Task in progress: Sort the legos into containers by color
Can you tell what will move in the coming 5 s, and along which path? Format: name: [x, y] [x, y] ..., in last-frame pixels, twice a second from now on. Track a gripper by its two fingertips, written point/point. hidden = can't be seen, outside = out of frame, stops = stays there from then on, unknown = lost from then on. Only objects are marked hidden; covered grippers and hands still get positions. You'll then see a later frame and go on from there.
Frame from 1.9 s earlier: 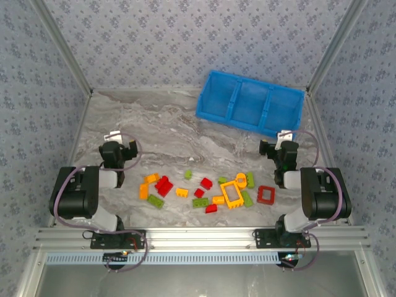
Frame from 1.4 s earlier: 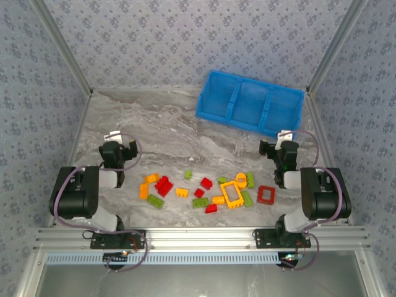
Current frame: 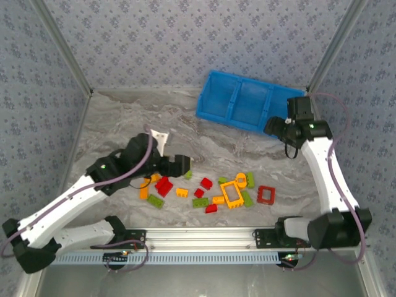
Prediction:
blue three-compartment bin: [251, 104] [251, 104] [251, 104] [244, 107] [227, 116] [213, 123] [205, 126] stops
robot's left gripper: [168, 158]/[188, 161] [188, 157]/[208, 163] [193, 155]/[213, 160] [186, 150]/[206, 154] [160, 150]/[182, 152] [147, 158]/[169, 158] [146, 159]/[168, 159] [148, 160]/[170, 159] [174, 163]/[194, 166] [200, 173]/[219, 179] [200, 174]/[218, 180]
robot's right gripper: [270, 129]/[288, 138] [266, 109]/[279, 116] [262, 104]/[271, 108] [263, 107]/[267, 108] [247, 114]/[252, 115] [226, 124]/[230, 124] [221, 126]/[226, 126] [218, 126]/[224, 127] [243, 124]/[253, 126] [264, 185]/[271, 188] [258, 192]/[265, 195]

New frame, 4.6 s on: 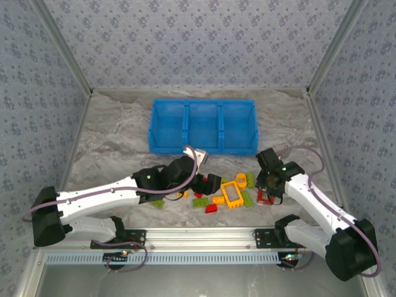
red lego window frame: [266, 195] [265, 195] [255, 162] [245, 130] [241, 119] [242, 120] [242, 119] [238, 121] stops
robot's left gripper: [200, 173]/[219, 179] [201, 174]/[219, 181] [207, 178]/[224, 185] [197, 145]/[217, 149] [191, 130]/[211, 131] [193, 130]/[213, 130] [194, 130]/[213, 130] [193, 130]/[212, 130] [191, 132]/[210, 132] stops
robot's right gripper: [262, 186]/[268, 189] [257, 191]/[264, 194] [260, 191]/[262, 192] [243, 132]/[245, 132] [236, 117]/[238, 117] [235, 120]/[236, 120] [234, 118]/[237, 118] [234, 117]/[239, 118] [229, 118]/[234, 117] [230, 119]/[232, 120] [234, 120]/[236, 120]

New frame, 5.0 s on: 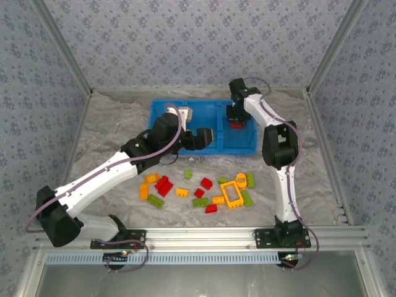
yellow lego window frame: [232, 194] [232, 194] [232, 194] [228, 185] [222, 168] [216, 152] [213, 143] [210, 135] [207, 127] hidden hidden
robot's left gripper: [190, 133]/[209, 133] [188, 153]/[207, 155] [180, 185]/[198, 189] [179, 187]/[197, 190] [179, 187]/[197, 190] [173, 161]/[192, 162] [163, 133]/[182, 129] [165, 134]/[183, 131] [165, 136]/[183, 133] [161, 143]/[177, 139] [148, 207]/[163, 198]
robot's right gripper: [233, 120]/[236, 120] [232, 132]/[236, 132] [223, 189]/[231, 187] [222, 191]/[228, 190] [224, 191]/[227, 190] [211, 156]/[213, 156] [199, 121]/[200, 121] [199, 118]/[201, 118] [199, 120]/[205, 120] [199, 111]/[207, 111] [184, 197]/[195, 185]

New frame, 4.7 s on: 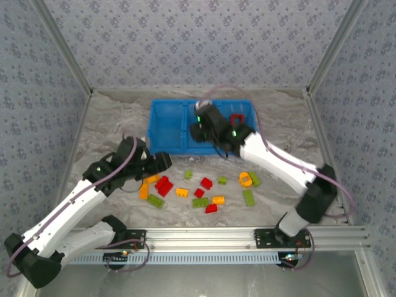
long green lego brick: [155, 201] [155, 201] [155, 201] [155, 201] [155, 202] [159, 182] [164, 156] [167, 140] [169, 141] stops
robot's left gripper: [154, 168]/[169, 161] [148, 208]/[162, 196] [149, 206]/[158, 194] [151, 206]/[158, 195] [150, 207]/[157, 198] [155, 189]/[160, 184] [165, 138]/[171, 135] [164, 142]/[173, 140] [160, 135]/[175, 131] [170, 170]/[185, 173] [156, 184]/[171, 184]
robot's right gripper: [194, 129]/[203, 127] [184, 211]/[194, 197] [183, 209]/[193, 197] [182, 210]/[192, 197] [182, 210]/[192, 197] [180, 194]/[193, 183] [186, 153]/[201, 147] [184, 153]/[199, 148] [201, 159]/[216, 156] [203, 184]/[218, 177] [202, 185]/[214, 179]

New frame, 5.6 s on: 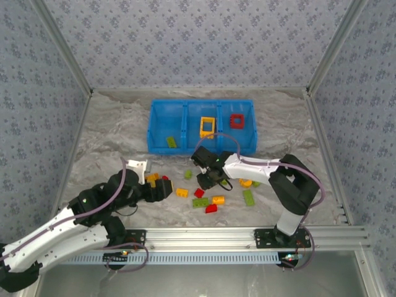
robot's left gripper: [157, 184]/[172, 184] [179, 167]/[195, 169] [201, 156]/[219, 160] [187, 157]/[205, 160] [176, 173]/[192, 176] [184, 174]/[193, 176] [181, 166]/[186, 167] [157, 140]/[163, 140] [160, 143]/[166, 144] [157, 136]/[169, 136] [175, 156]/[189, 158]
robot's right gripper: [204, 183]/[211, 180] [234, 145]/[241, 144] [234, 136]/[241, 136] [231, 128]/[244, 128] [210, 198]/[220, 187] [205, 203]/[215, 193] [203, 194]/[214, 185] [183, 170]/[196, 162] [182, 168]/[194, 161] [203, 166]/[217, 162] [242, 182]/[258, 186]

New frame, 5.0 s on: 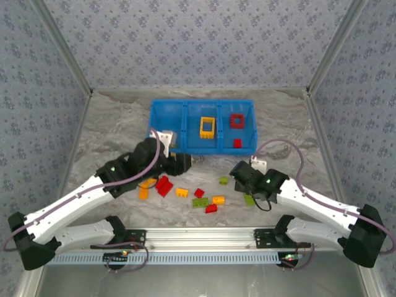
round yellow lego piece: hidden hidden [245, 179] [244, 181] [244, 181] hidden hidden hidden hidden hidden [204, 141]
robot's left gripper: [175, 156]/[189, 157] [182, 165]/[196, 168] [183, 165]/[197, 168] [191, 167]/[203, 171] [192, 168]/[204, 172] [182, 165]/[196, 169] [165, 151]/[180, 152] [161, 150]/[177, 151] [163, 151]/[178, 152] [161, 153]/[177, 154] [149, 161]/[166, 160]
robot's right gripper: [242, 182]/[258, 185] [239, 180]/[254, 190] [239, 175]/[254, 188] [239, 171]/[251, 185] [239, 171]/[248, 183] [231, 160]/[242, 169] [197, 135]/[210, 136] [200, 137]/[212, 137] [198, 136]/[212, 135] [200, 122]/[215, 121] [207, 142]/[223, 138]

